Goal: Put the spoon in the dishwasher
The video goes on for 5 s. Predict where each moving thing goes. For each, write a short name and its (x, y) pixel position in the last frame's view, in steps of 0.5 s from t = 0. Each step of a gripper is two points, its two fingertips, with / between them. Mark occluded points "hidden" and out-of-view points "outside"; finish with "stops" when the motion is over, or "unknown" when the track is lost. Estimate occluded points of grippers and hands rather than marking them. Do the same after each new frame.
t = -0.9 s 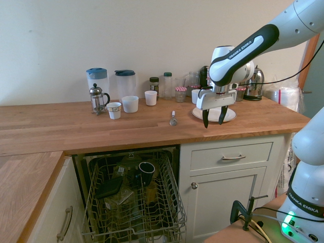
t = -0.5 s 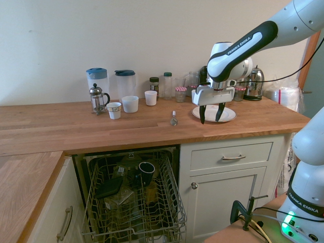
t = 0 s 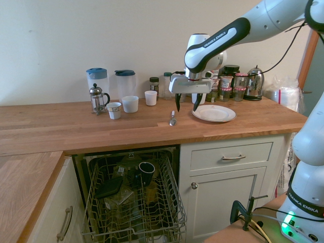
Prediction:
metal spoon with white handle: (173, 119) (173, 119) (173, 119) (173, 119) (173, 119) (175, 119) (176, 117) (180, 111) (175, 115) (166, 129) (163, 146)
white gripper with black fingers: (179, 112)/(194, 111) (175, 114)/(190, 114) (172, 116)/(187, 116) (169, 118)/(183, 119) (171, 119)/(182, 120) (173, 119)/(179, 120) (175, 117)/(179, 117) (178, 111)/(181, 111) (173, 117)/(176, 117) (165, 130)/(167, 130) (161, 145)/(164, 145)

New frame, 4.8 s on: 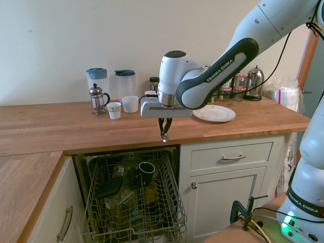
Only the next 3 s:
metal spoon with white handle: (164, 135) (161, 161) (157, 187) (157, 196) (156, 205) (154, 212) (150, 214)
white gripper with black fingers: (163, 135)/(165, 135) (159, 160)/(162, 160) (156, 185)/(159, 185) (155, 195)/(159, 194) (155, 204)/(159, 203) (152, 211)/(161, 210) (147, 212)/(165, 210)

